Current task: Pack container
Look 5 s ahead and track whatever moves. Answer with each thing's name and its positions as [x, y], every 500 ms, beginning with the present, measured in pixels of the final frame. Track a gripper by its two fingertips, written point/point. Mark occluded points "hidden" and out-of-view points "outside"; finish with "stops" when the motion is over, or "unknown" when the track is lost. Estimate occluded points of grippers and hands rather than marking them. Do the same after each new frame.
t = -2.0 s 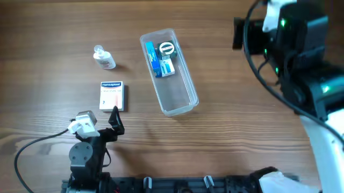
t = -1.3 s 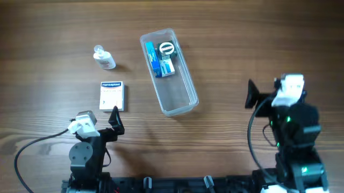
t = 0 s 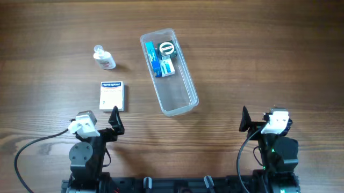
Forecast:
left gripper: [116, 106]/[86, 111] [116, 106]/[86, 111] [116, 106]/[86, 111] [116, 106]/[86, 111] [109, 83]/[76, 86] [100, 54]/[63, 55] [89, 16]/[58, 19] [80, 12]/[73, 56] [90, 21]/[89, 64] [95, 29]/[98, 65] [96, 31]/[99, 65]

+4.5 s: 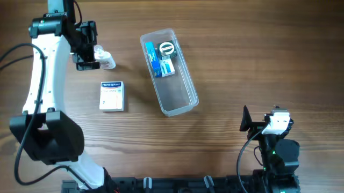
small white bottle: [105, 58] [105, 58] [105, 58] [105, 58] [105, 58] [106, 58] [108, 54] [109, 49] [119, 42] [150, 47] [173, 66]
left gripper: [95, 29]/[98, 65] [96, 31]/[99, 65] [98, 33]/[101, 65] [101, 39]/[103, 65] [101, 43]/[103, 63] [101, 47]/[103, 60] [103, 44]/[105, 57] [105, 40]/[106, 54] [116, 34]/[115, 49] [149, 39]/[143, 54] [173, 57]/[165, 70]

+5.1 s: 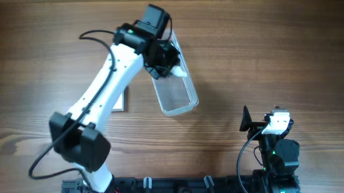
small white bottle: [176, 70] [175, 74] [174, 78] [174, 81] [176, 80] stops
left gripper: [177, 62]/[169, 74] [177, 66]/[168, 76] [177, 71]/[167, 78] [177, 74]/[167, 79] [181, 72]/[167, 77] [186, 65]/[162, 73] [181, 54]/[152, 68] [145, 45]/[116, 76] [133, 58]/[102, 80] [121, 72]/[89, 85] [122, 79]/[88, 86]

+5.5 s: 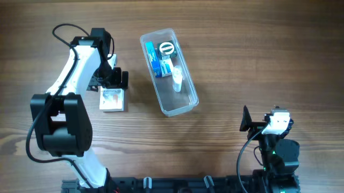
white Hansaplast box: [112, 96] [112, 96] [112, 96] [114, 96] [115, 96] [116, 92] [114, 81] [114, 68] [138, 54] [158, 57] [168, 64]
left gripper: [126, 84]/[91, 87] [126, 87]/[92, 90] [126, 89]/[93, 93] [128, 91]/[98, 94] [127, 90]/[102, 94] [126, 87]/[102, 90] [125, 76]/[101, 80] [124, 65]/[101, 69] [147, 52]/[125, 57] [166, 54]/[145, 60] [177, 59]/[156, 68]

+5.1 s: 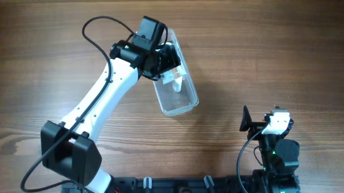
white Hansaplast box: [170, 65] [171, 69] [170, 66] [169, 63] [173, 62] [173, 62] [173, 62] [173, 62] [173, 62] [176, 58] [177, 57]
left gripper: [179, 60]/[158, 70] [181, 62]/[160, 73] [180, 60]/[159, 72] [179, 57]/[158, 71] [178, 52]/[157, 75] [173, 43]/[158, 80] [169, 44]/[168, 79] [169, 49]/[170, 80] [170, 54]/[172, 78] [171, 52]/[172, 70] [170, 52]/[170, 65]

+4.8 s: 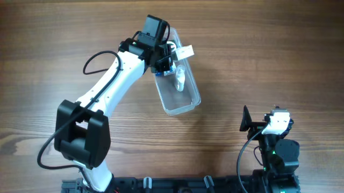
small white bottle: [180, 78] [180, 78] [180, 78] [179, 78] [178, 80] [174, 81] stops
white Hansaplast box: [178, 55] [175, 60] [171, 66] [166, 75] [161, 88] [159, 90] [159, 89] stops
clear plastic container: [172, 71] [172, 71] [172, 71] [171, 72] [169, 73] [166, 74] stops
left gripper: [172, 50]/[172, 63] [168, 54]/[168, 68] [164, 58]/[163, 73] [163, 66]/[158, 79] [163, 77]/[152, 87] [163, 81]/[151, 88] [165, 78]/[149, 86] [169, 70]/[146, 83] [155, 53]/[128, 72] [129, 46]/[99, 59] [103, 38]/[70, 47]

